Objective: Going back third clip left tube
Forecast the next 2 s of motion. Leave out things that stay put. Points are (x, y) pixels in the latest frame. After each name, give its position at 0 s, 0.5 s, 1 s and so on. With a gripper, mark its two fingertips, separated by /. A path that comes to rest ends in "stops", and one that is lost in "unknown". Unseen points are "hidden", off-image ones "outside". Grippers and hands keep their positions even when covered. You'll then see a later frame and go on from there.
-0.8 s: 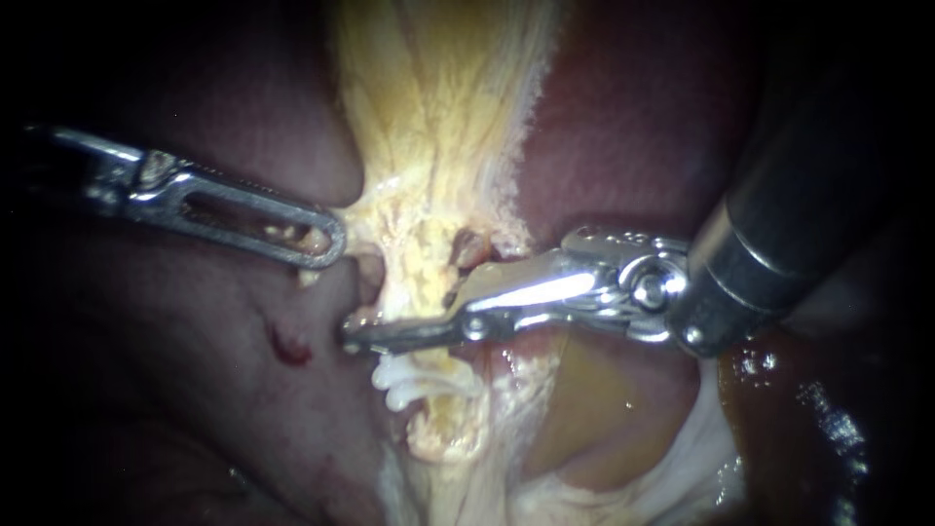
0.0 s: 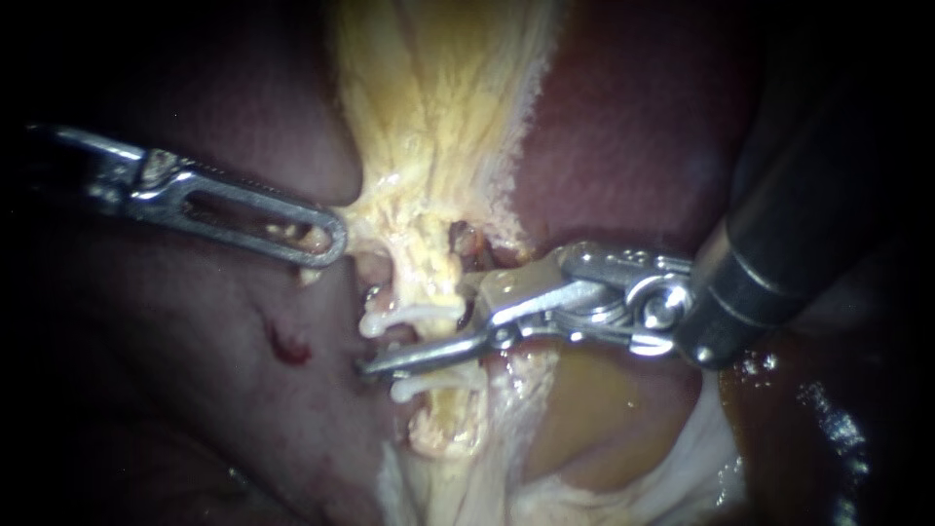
white surgical clip: (413, 317) (406, 316) (402, 316) (423, 314) (440, 309)
left gripper: (346, 241)/(340, 248) (343, 242)/(338, 249) (342, 242)/(336, 249) (382, 250)/(373, 259) (427, 247)/(419, 256)
right gripper: (359, 371)/(371, 295) (443, 357)/(443, 275) (529, 342)/(524, 255) (561, 341)/(554, 248) (566, 340)/(559, 245)

